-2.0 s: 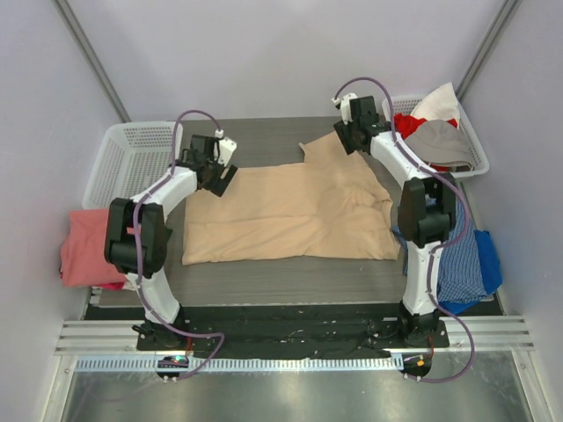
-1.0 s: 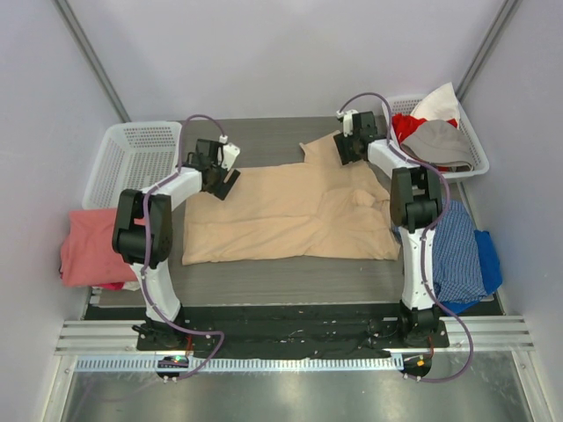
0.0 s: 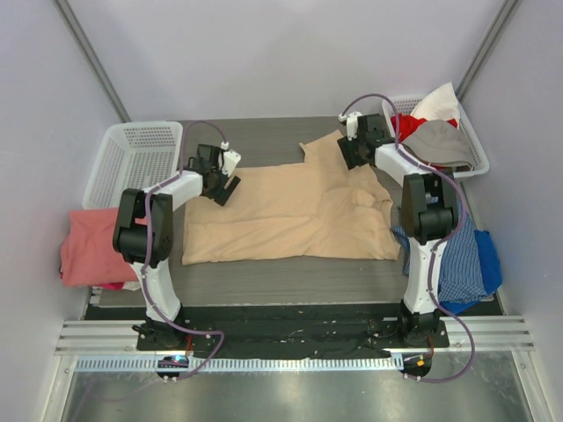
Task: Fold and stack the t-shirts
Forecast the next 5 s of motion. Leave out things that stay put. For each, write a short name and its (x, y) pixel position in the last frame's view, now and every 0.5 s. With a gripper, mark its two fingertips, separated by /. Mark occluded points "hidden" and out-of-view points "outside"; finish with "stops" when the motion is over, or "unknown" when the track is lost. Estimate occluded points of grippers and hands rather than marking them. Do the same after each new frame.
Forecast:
tan t-shirt: (299, 207) (299, 207) (299, 207) (299, 207) (300, 211) (300, 227) (297, 238) stops
robot's left gripper: (204, 187)/(223, 200) (199, 192)/(219, 207) (201, 221)/(219, 237) (204, 224)/(221, 241) (204, 223)/(220, 242) (202, 231)/(217, 251) (193, 249)/(208, 269) (202, 212)/(220, 233) (211, 197)/(229, 216) (209, 194)/(227, 212) (209, 194)/(227, 212)
robot's right gripper: (348, 163)/(363, 156) (357, 189)/(371, 179) (362, 233)/(374, 221) (362, 242)/(371, 229) (361, 250)/(367, 235) (364, 277)/(368, 260) (367, 279)/(371, 263) (350, 221)/(360, 207) (334, 169)/(345, 162) (337, 164)/(348, 158) (337, 163)/(348, 158)

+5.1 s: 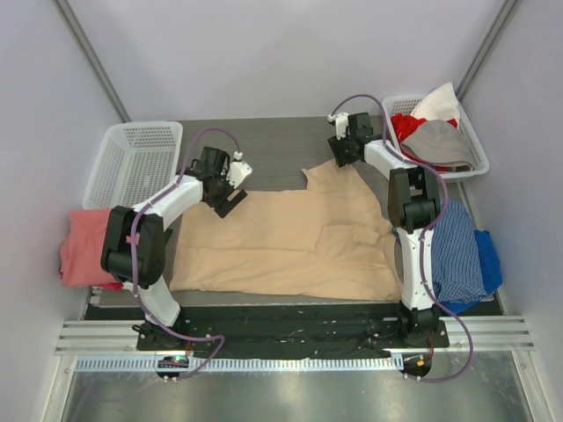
robot's left gripper: (209, 194)/(226, 212) (206, 195)/(223, 214) (199, 195)/(217, 213) (192, 186)/(210, 201) (190, 182)/(208, 195) (189, 187)/(205, 199) (193, 181)/(209, 192) (199, 173)/(215, 183) (202, 167)/(217, 177) (204, 171)/(219, 180) (209, 174)/(215, 177)
robot's right gripper: (338, 163)/(347, 158) (338, 162)/(342, 160) (343, 162)/(343, 162) (350, 168)/(350, 168) (354, 170)/(354, 170) (365, 170)/(365, 170) stops

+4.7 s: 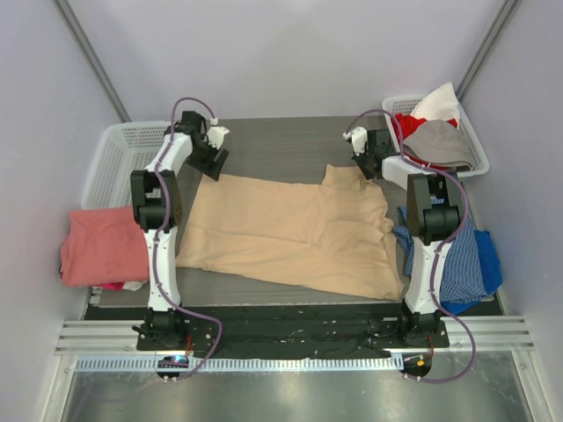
tan t-shirt: (296, 230) (296, 228) (296, 228) (296, 228) (295, 228) (294, 232) (291, 243) (289, 246) stops
robot's left gripper: (205, 171)/(219, 180) (211, 175)/(214, 177) (215, 176)/(215, 176) (218, 179)/(218, 179) (214, 180)/(214, 180) (211, 187)/(211, 187) (207, 193)/(207, 193) (205, 202)/(205, 202) (205, 203)/(205, 203) (204, 209)/(204, 209) (201, 214)/(202, 215)
robot's right gripper: (369, 172)/(369, 172) (369, 172)/(369, 172) (370, 173)/(370, 173) (365, 161)/(365, 161) (365, 163)/(365, 163) (365, 187)/(365, 187) (373, 217)/(373, 217) (367, 242)/(367, 242) (367, 260)/(367, 260) (366, 269)/(366, 269) (366, 272)/(366, 272)

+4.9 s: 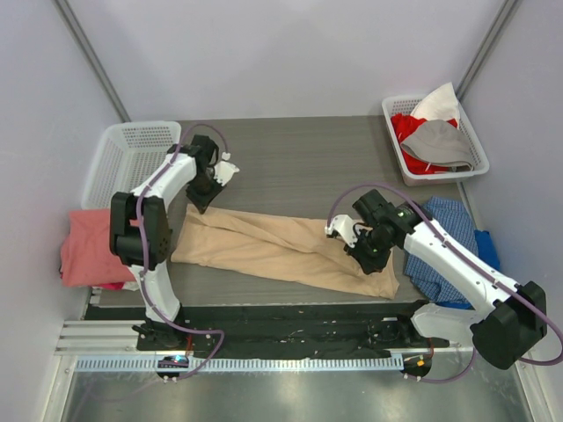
robot's left gripper: (203, 212)/(203, 212) (199, 215)/(201, 216) (197, 211)/(203, 217) (198, 209)/(205, 215) (201, 224)/(208, 230) (201, 220)/(207, 226) (203, 211)/(208, 216) (202, 213)/(207, 218) (198, 210)/(205, 216) (203, 224)/(211, 231) (207, 236)/(214, 242)
robot's right gripper: (366, 271)/(366, 271) (366, 274)/(366, 274) (368, 278)/(368, 278) (369, 280)/(369, 280) (369, 281)/(369, 281) (370, 281)/(370, 281) (371, 282)/(371, 281) (371, 288)/(375, 277) (365, 271)/(370, 260) (360, 262)/(365, 251) (359, 258)/(364, 246)

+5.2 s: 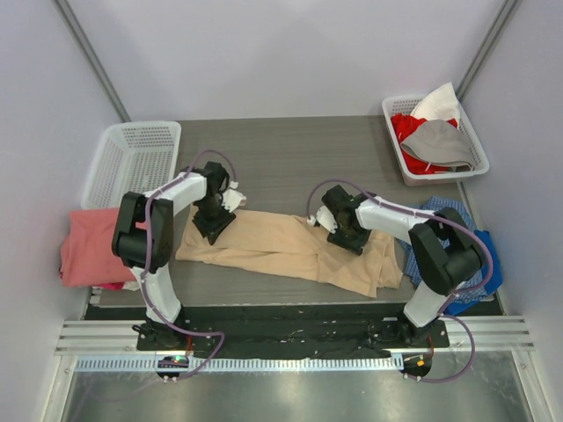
tan t-shirt: (295, 247) (291, 231) (281, 214) (282, 206) (286, 203) (287, 210) (294, 215) stops
robot's left gripper: (206, 237)/(213, 244) (206, 237)/(213, 244) (211, 240)/(218, 247) (227, 244)/(234, 252) (252, 243)/(258, 252) (255, 259)/(259, 270) (280, 264)/(283, 275) (294, 268)/(297, 279) (292, 255)/(295, 268) (272, 245)/(275, 259) (273, 243)/(276, 256)
robot's right gripper: (359, 253)/(365, 241) (358, 226)/(364, 215) (348, 195)/(354, 184) (337, 169)/(343, 160) (328, 161)/(335, 152) (326, 158)/(334, 149) (321, 155)/(328, 145) (317, 150)/(324, 141) (318, 152)/(325, 142) stops

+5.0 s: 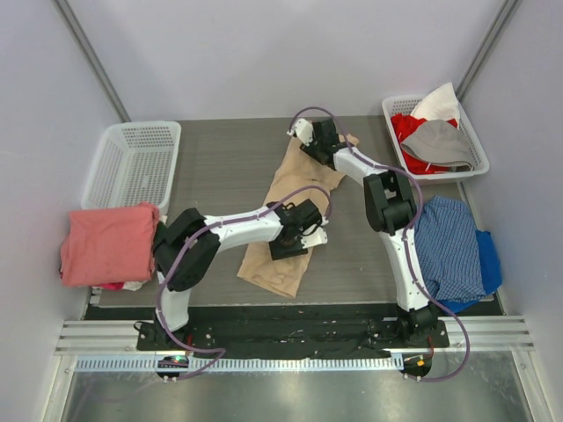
tan t-shirt: (294, 215) (301, 216) (302, 210) (301, 207) (299, 204) (298, 198) stops
robot's left gripper: (273, 243)/(276, 257) (286, 253)/(289, 267) (297, 252)/(300, 266) (297, 252)/(300, 266) (293, 247)/(296, 260) (289, 238)/(293, 251) (289, 238)/(292, 251) (291, 225)/(296, 242) (280, 202)/(289, 225) (246, 194)/(263, 219) (246, 225)/(262, 248)
robot's right gripper: (320, 154)/(326, 145) (314, 149)/(321, 140) (304, 146)/(311, 137) (295, 146)/(301, 137) (293, 142)/(298, 133) (298, 138)/(304, 129) (300, 137)/(308, 124) (303, 136)/(314, 121) (315, 122)/(331, 104) (341, 171)/(360, 152) (339, 232)/(353, 209)

